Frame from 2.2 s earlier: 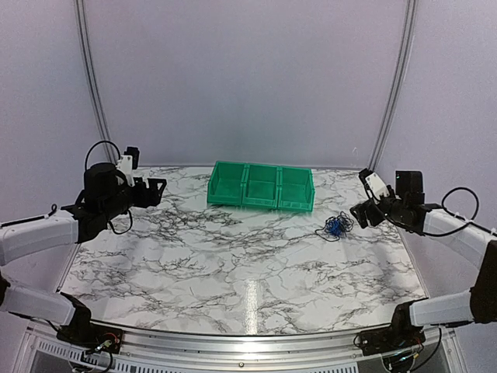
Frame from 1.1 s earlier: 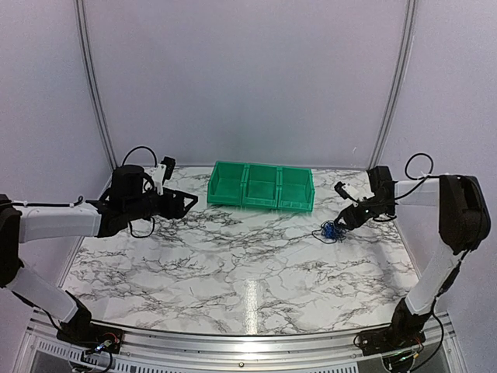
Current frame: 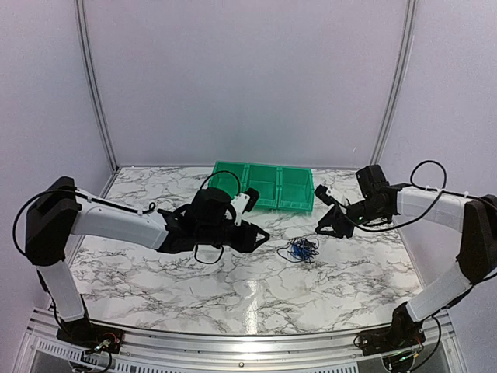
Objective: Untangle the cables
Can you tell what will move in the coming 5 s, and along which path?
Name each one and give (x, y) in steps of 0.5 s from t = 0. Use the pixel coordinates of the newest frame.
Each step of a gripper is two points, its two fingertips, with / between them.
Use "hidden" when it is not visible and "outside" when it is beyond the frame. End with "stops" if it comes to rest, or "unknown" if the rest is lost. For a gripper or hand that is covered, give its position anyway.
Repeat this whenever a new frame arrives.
black cable bundle: (302, 249) (302, 249) (302, 249) (302, 249) (302, 249) (302, 248) (301, 245) (301, 246) (300, 247) (295, 249) (289, 247)
thin blue cable: (298, 250) (298, 250) (298, 250) (299, 250) (299, 249) (298, 248) (297, 246) (297, 246) (296, 247) (288, 250) (263, 239)
knotted blue cable: (299, 250) (299, 250) (299, 250) (300, 250) (300, 249) (299, 249) (297, 247) (297, 248) (296, 248) (289, 252) (280, 250)
robot's left gripper: (256, 231)/(268, 236) (275, 233)/(287, 238) (276, 232)/(290, 236) (278, 234)/(291, 238) (279, 234)/(291, 239) (276, 236)/(289, 240) (287, 224)/(301, 228) (296, 226)/(304, 227) (297, 231)/(297, 231) (284, 242)/(284, 242) (255, 240)/(255, 240)
robot's right gripper: (316, 231)/(319, 225) (311, 240)/(313, 235) (311, 243)/(313, 238) (312, 238)/(315, 232) (310, 240)/(314, 233) (311, 240)/(311, 238) (312, 228)/(312, 228) (309, 230)/(309, 230) (304, 236)/(307, 228) (294, 249)/(296, 244) (279, 248)/(280, 246)

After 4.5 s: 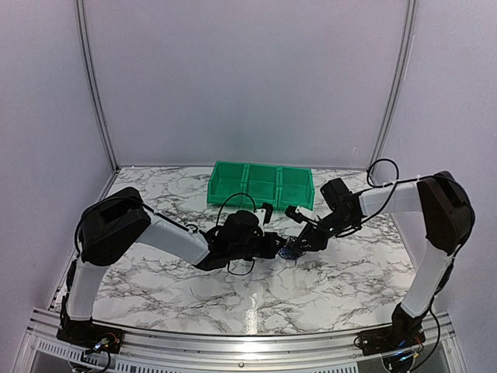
black cable bundle: (294, 249) (289, 247) (283, 245) (284, 243) (291, 239) (296, 237) stops
thin blue cable: (287, 250) (261, 238) (235, 226) (170, 205) (127, 199) (167, 228) (234, 212) (210, 179) (237, 149) (233, 162) (231, 172)
knotted blue cable: (288, 252) (280, 250) (271, 249) (272, 246) (278, 242) (284, 237) stops
robot's left gripper: (284, 242)/(284, 242) (251, 239)/(252, 239) (208, 221)/(209, 221) (156, 166)/(156, 166) (117, 157)/(117, 157) (164, 186)/(164, 186) (208, 182)/(208, 182) (207, 136)/(208, 136) (217, 111)/(217, 111) (225, 137)/(225, 137) (231, 165)/(231, 165)
robot's right gripper: (294, 249)/(296, 245) (278, 247)/(278, 246) (279, 242)/(279, 241) (293, 244)/(296, 239) (295, 244)/(299, 237) (310, 225)/(318, 214) (317, 220)/(324, 208) (317, 220)/(324, 208) (317, 222)/(325, 209) stops

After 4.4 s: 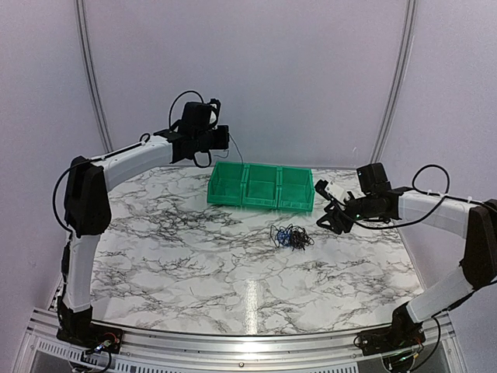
black cable bundle: (296, 237) (296, 237) (296, 237) (296, 237) (296, 237) (296, 237) (296, 237) (296, 237) (295, 237) (287, 240) (286, 241)
thin blue cable: (234, 161) (231, 171) (229, 181) (228, 187) stops
knotted blue cable: (284, 237) (284, 237) (284, 237) (284, 237) (284, 237) (284, 237) (284, 237) (284, 237) (284, 237) (276, 237) (274, 237)
robot's left gripper: (224, 135)/(224, 135) (230, 161)/(230, 161) (233, 172)/(233, 172) (231, 178)/(231, 178) (221, 183)/(236, 181) (199, 147)/(226, 146) (212, 172)/(238, 186) (245, 225)/(259, 226) (251, 221)/(265, 221) (250, 220)/(265, 220) (257, 227)/(270, 227)
robot's right gripper: (318, 223)/(326, 210) (318, 225)/(325, 212) (318, 227)/(325, 214) (318, 228)/(325, 216) (317, 229)/(324, 216) (317, 224)/(324, 210) (315, 226)/(322, 212) (301, 247)/(307, 232) (297, 248)/(303, 233) (289, 258)/(293, 243) (291, 252)/(295, 235)

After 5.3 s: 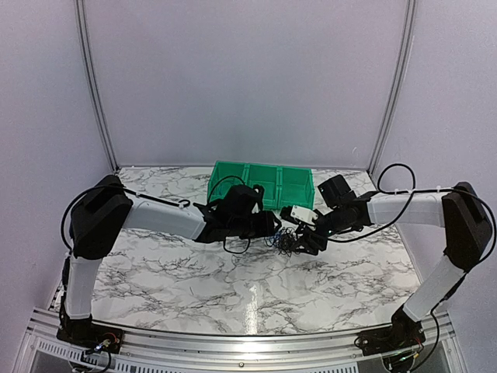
black cable bundle: (286, 242) (286, 242) (286, 242) (287, 242) (287, 244) (285, 249) (284, 253) stops
knotted blue cable: (274, 238) (275, 238) (276, 238) (279, 238) (276, 240) (271, 245) (266, 249) (266, 250) (267, 250) (266, 249) (264, 247)
robot's left gripper: (268, 227)/(280, 225) (275, 231)/(285, 229) (278, 230)/(283, 229) (280, 229)/(280, 229) (275, 235)/(275, 235) (264, 233)/(264, 233) (247, 244)/(254, 243) (263, 235)/(271, 232) (268, 236)/(275, 233) (274, 233)/(274, 233) (271, 228)/(271, 228)
robot's right gripper: (293, 249)/(298, 232) (294, 250)/(299, 233) (294, 250)/(299, 233) (294, 250)/(299, 233) (294, 246)/(300, 228) (274, 238)/(280, 223) (273, 247)/(277, 239) (274, 245)/(280, 235) (277, 243)/(283, 230) (279, 239)/(285, 226) (278, 249)/(281, 242)

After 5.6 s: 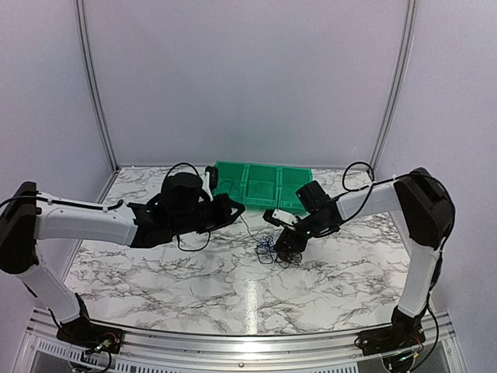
knotted blue cable: (262, 244) (214, 212) (165, 181) (178, 229) (183, 268) (180, 272) (179, 273) (181, 271) (201, 233) (225, 243) (229, 238)
robot's left gripper: (243, 208)/(243, 208) (188, 137)/(189, 137) (166, 144)/(166, 144) (188, 220)/(188, 220) (172, 255)/(172, 255) (161, 260)/(161, 259) (160, 259)/(160, 259) (159, 260)/(159, 260) (158, 263)/(158, 263) (149, 265)/(149, 265) (145, 259)/(145, 259)
robot's right gripper: (277, 248)/(279, 244) (277, 248)/(279, 244) (276, 248)/(279, 243) (282, 228)/(287, 215) (245, 265)/(244, 253) (195, 263)/(196, 252) (185, 268)/(186, 260) (188, 258)/(188, 258) (232, 198)/(232, 198) (271, 206)/(271, 206) (298, 206)/(298, 206)

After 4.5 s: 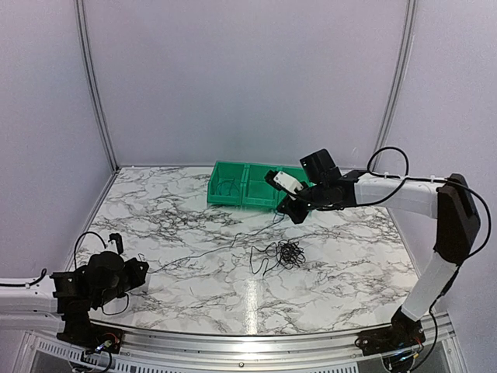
knotted blue cable: (227, 244) (229, 237) (211, 261) (209, 261) (211, 258) (220, 236) (229, 229) (194, 254) (161, 270) (166, 271) (166, 271)
robot's left gripper: (146, 265)/(147, 265) (144, 257)/(145, 257) (140, 263)/(140, 263) (136, 261)/(136, 261) (137, 265)/(137, 265) (140, 268)/(140, 268) (136, 263)/(136, 263) (121, 251)/(121, 251) (117, 208)/(117, 208) (132, 244)/(132, 244) (134, 252)/(134, 252)
robot's right gripper: (279, 208)/(279, 208) (298, 208)/(299, 208) (288, 221)/(292, 217) (254, 250)/(257, 241) (257, 246)/(257, 246) (271, 202)/(272, 202) (309, 191)/(310, 190) (312, 192)/(318, 188) (309, 195)/(314, 190) (228, 263)/(228, 252) (188, 276)/(189, 264)

